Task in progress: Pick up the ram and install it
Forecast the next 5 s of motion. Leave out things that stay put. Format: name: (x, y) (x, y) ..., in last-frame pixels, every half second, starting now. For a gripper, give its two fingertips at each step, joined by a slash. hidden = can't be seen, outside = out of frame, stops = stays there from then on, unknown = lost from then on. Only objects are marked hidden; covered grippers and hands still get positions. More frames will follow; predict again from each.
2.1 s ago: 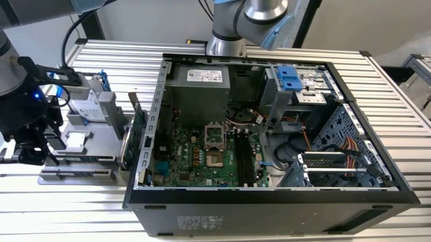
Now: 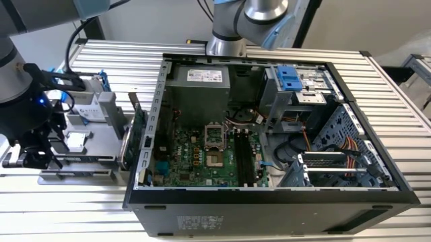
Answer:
gripper: (65, 137)/(48, 177) (66, 138)/(49, 178) (67, 139)/(51, 179) (68, 141)/(52, 180) (69, 142)/(53, 181) (69, 142)/(54, 182) (70, 143)/(55, 182) (71, 144)/(55, 183) (72, 145)/(56, 184) (73, 146)/(58, 185) (75, 147)/(60, 185)

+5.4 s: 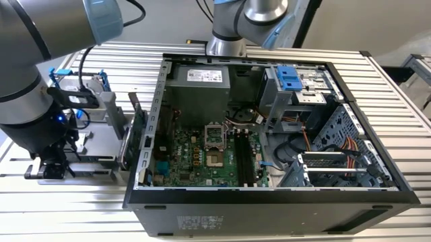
gripper: (76, 147)/(62, 186) (77, 148)/(63, 186) (78, 148)/(64, 187) (78, 149)/(64, 187) (79, 149)/(64, 187) (79, 150)/(65, 188) (81, 149)/(66, 186) (82, 148)/(68, 185) (83, 149)/(69, 186) stops

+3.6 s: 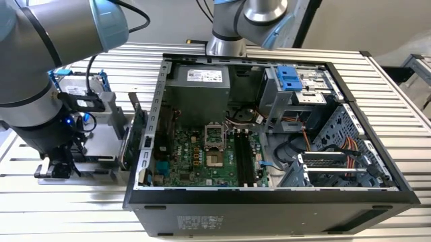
gripper: (82, 148)/(68, 185) (83, 149)/(69, 186) (84, 150)/(70, 187) (85, 151)/(71, 188) (85, 152)/(71, 189) (85, 152)/(71, 189) (85, 152)/(71, 189) (85, 152)/(71, 189) (85, 152)/(71, 189) (80, 172)/(80, 172) (80, 172)/(80, 172)

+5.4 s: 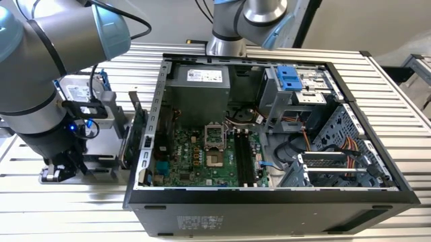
RAM stick: (77, 173) (76, 173) (76, 172) (75, 171) (74, 170) (73, 169) (72, 168) (72, 167) stops
gripper: (80, 172)/(80, 172) (80, 172)/(80, 172) (80, 171)/(80, 171) (79, 170)/(79, 170) (78, 169)/(78, 169) (77, 167)/(77, 167) (76, 167)/(76, 167) stops

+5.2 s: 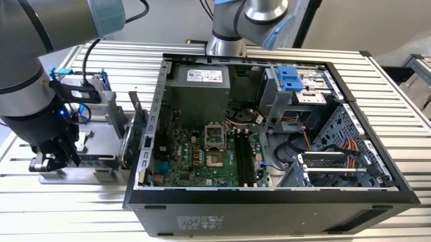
RAM stick: (70, 164) (69, 163) (68, 162) (67, 160) (66, 159) (65, 157) (64, 156) (63, 155) (62, 154) stops
gripper: (74, 163)/(74, 163) (73, 162)/(73, 162) (72, 161)/(72, 161) (70, 159)/(70, 159) (69, 158)/(69, 158) (68, 156)/(68, 156) (67, 155)/(67, 155) (66, 154)/(66, 154) (65, 153)/(65, 153) stops

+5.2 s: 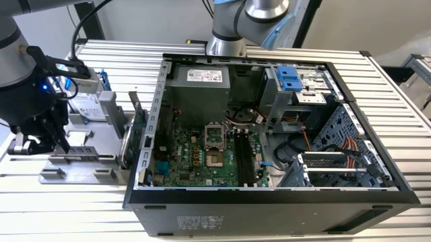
RAM stick: (60, 151) (59, 149) (58, 148) (57, 147) (56, 145) (55, 144) (54, 143) (53, 141) (52, 140) (51, 138) (49, 136)
gripper: (63, 150)/(63, 150) (62, 148)/(62, 148) (61, 147)/(61, 147) (60, 146)/(60, 146) (59, 144)/(59, 144) (58, 143)/(58, 143) (57, 142)/(57, 142) (56, 140)/(56, 140) (55, 139)/(55, 139) (53, 137)/(53, 137) (51, 135)/(51, 135)

